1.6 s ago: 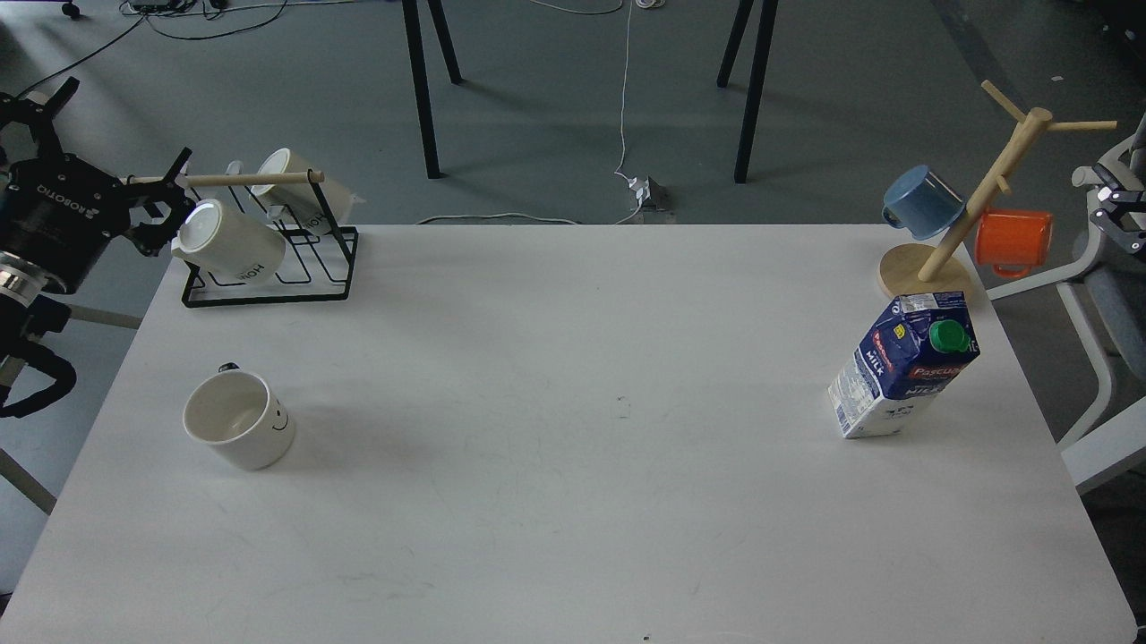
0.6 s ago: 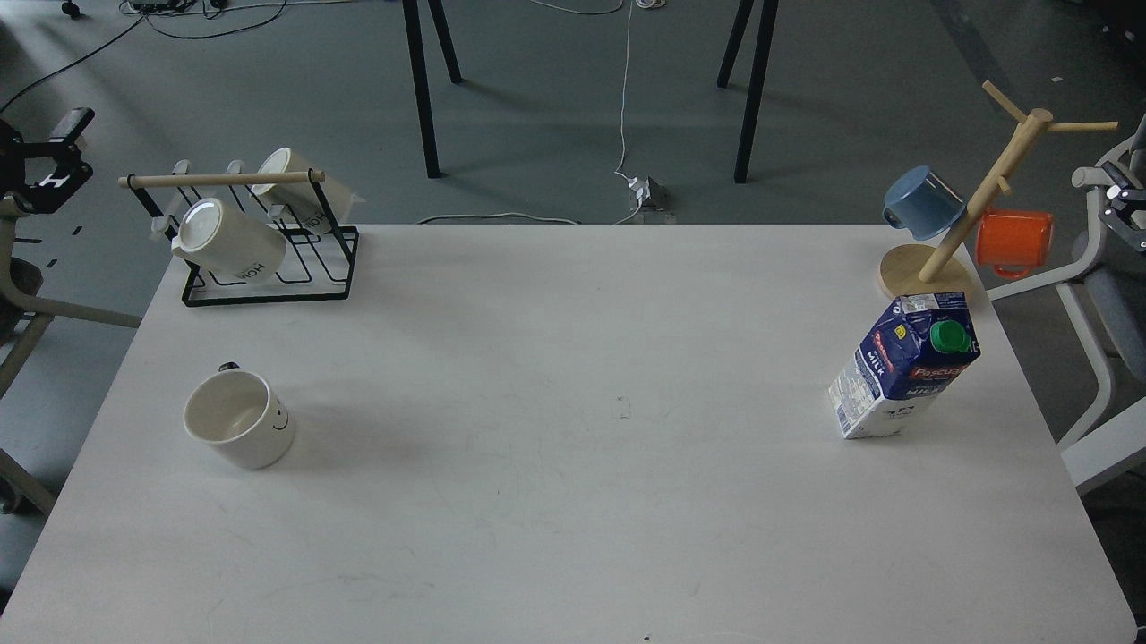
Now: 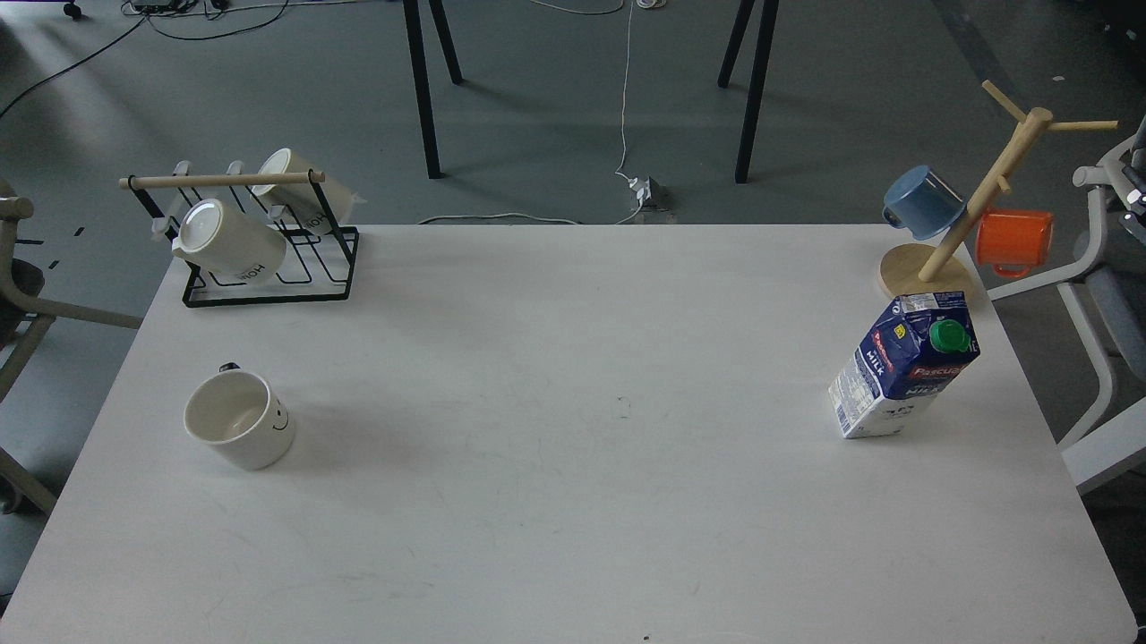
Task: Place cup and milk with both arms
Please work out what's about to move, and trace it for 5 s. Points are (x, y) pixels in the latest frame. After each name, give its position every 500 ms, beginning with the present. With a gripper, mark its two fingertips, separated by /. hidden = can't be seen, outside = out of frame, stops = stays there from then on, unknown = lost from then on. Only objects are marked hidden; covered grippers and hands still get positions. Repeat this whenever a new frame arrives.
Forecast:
white smiley mug with black handle: (240, 417) (240, 417) (240, 417) (240, 417) (240, 417) (240, 417) (238, 417) (235, 415) (357, 411) (515, 409) (565, 409)
robot's left gripper: outside (227, 245)/(168, 238) (256, 382)/(198, 343) (227, 417)/(166, 387) (210, 443)/(147, 419) (217, 462)/(158, 442) (219, 454)/(193, 444) (208, 460)/(207, 459) (288, 374)/(287, 374) (496, 408)/(492, 405) (514, 431)/(505, 423)
robot's right gripper: outside/(1125, 185) outside/(1124, 200) outside/(1123, 215) outside/(1122, 229) outside/(1125, 233) outside/(1125, 235) outside/(1124, 244) outside/(1124, 250) outside/(1131, 256) outside outside

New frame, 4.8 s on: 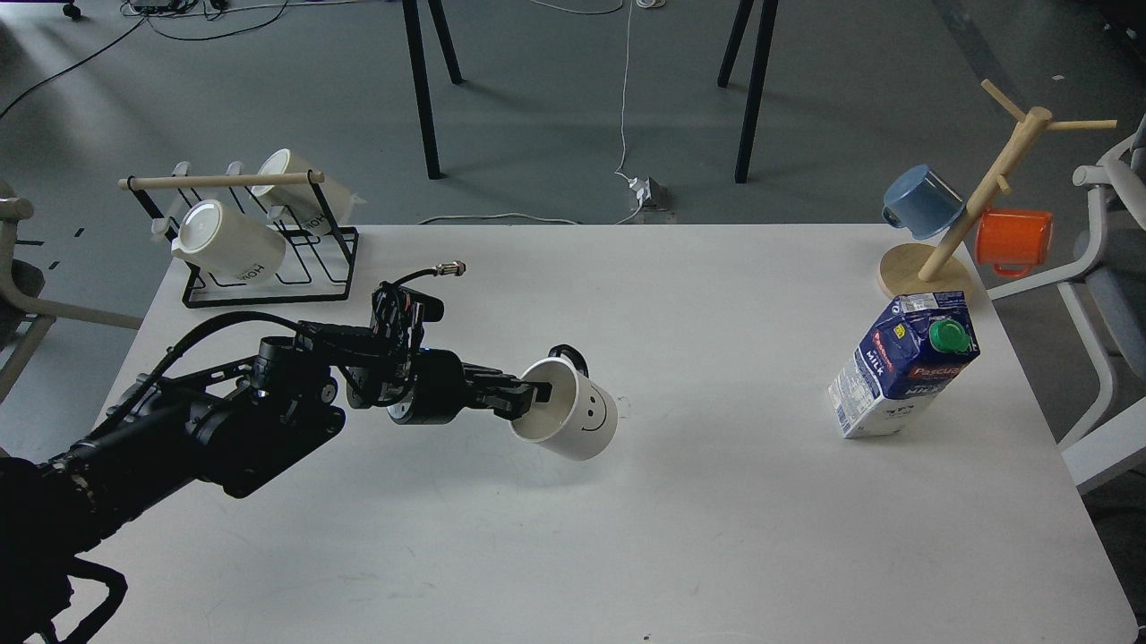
white smiley mug with black handle: (564, 406) (565, 415) (567, 424) stops
robot's left gripper: (512, 425)/(507, 421) (517, 434)/(503, 421) (516, 412)/(479, 383) (341, 214)/(325, 255) (153, 176)/(195, 244) (189, 207)/(230, 273) (200, 229)/(239, 294) (203, 244)/(241, 308) (203, 251)/(240, 314) (207, 260)/(244, 323) (211, 266)/(248, 329)
robot's right gripper: outside outside/(1143, 270) outside outside (1116, 537)/(1032, 562) (1041, 477)/(962, 503) (989, 413)/(913, 440) (991, 394)/(914, 419) (974, 395)/(898, 417) (951, 385)/(877, 408) (934, 379)/(862, 398)

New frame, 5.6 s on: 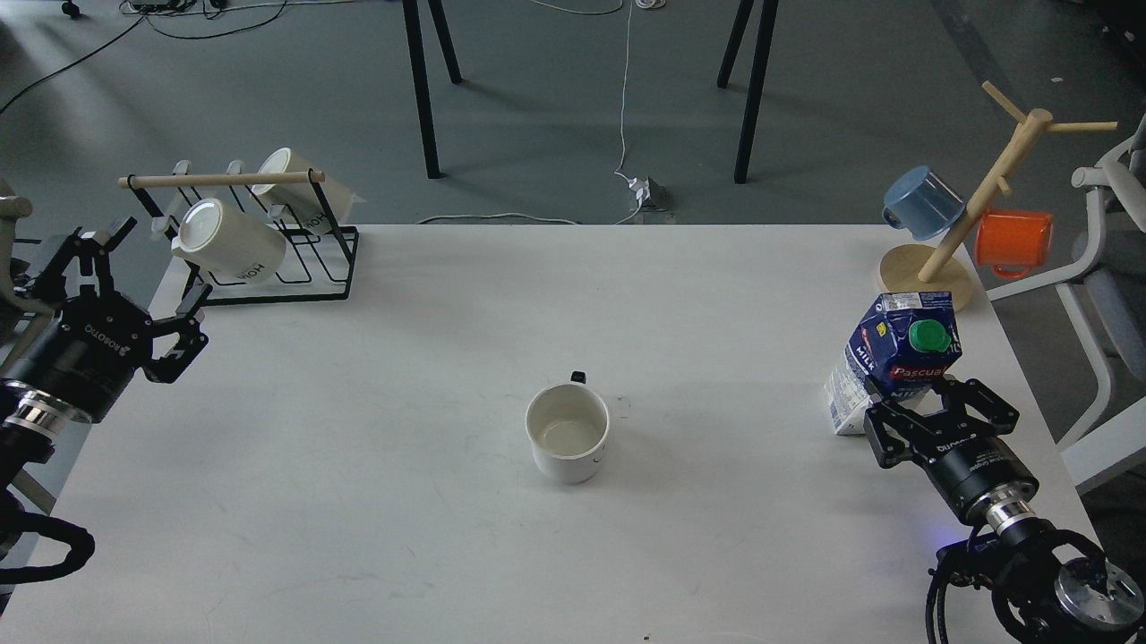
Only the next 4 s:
blue and white milk carton: (890, 363) (833, 344) (708, 361) (691, 390) (681, 402) (676, 415) (682, 425) stops
robot's left gripper: (215, 271)/(252, 334) (214, 281)/(250, 343) (212, 288)/(248, 350) (212, 289)/(247, 351) stops
robot's right gripper: (904, 379)/(870, 388) (846, 355)/(813, 368) (726, 371)/(695, 389) (710, 397)/(679, 416) (700, 405)/(665, 427) (694, 413)/(656, 437) (712, 418)/(648, 459) (755, 466)/(691, 510) (1071, 347)/(974, 381)

